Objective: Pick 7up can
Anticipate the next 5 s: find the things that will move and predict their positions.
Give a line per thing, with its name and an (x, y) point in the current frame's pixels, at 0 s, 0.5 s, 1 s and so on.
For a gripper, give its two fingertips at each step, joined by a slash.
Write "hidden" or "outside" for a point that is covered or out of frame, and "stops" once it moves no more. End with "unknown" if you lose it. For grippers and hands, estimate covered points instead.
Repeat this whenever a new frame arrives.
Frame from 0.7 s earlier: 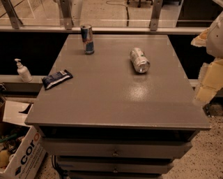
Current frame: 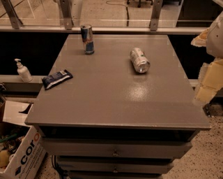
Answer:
robot gripper: (198, 103)/(192, 43) (183, 90)/(187, 44) (169, 78)/(181, 45) (158, 74)/(171, 47) (148, 70)/(160, 48) (140, 67)/(152, 49) (135, 65)/(150, 51) (132, 64)/(148, 52) (130, 65)/(151, 53) (130, 65)/(151, 54) (134, 66)/(148, 55)

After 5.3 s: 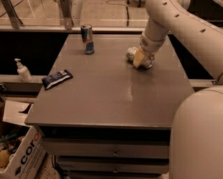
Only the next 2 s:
silver 7up can: (140, 58) (139, 58) (137, 58) (134, 56) (131, 53)
robot gripper: (136, 67)/(146, 57) (134, 67)/(144, 57) (132, 67)/(142, 57) (131, 66)/(139, 55) (131, 64)/(137, 52)

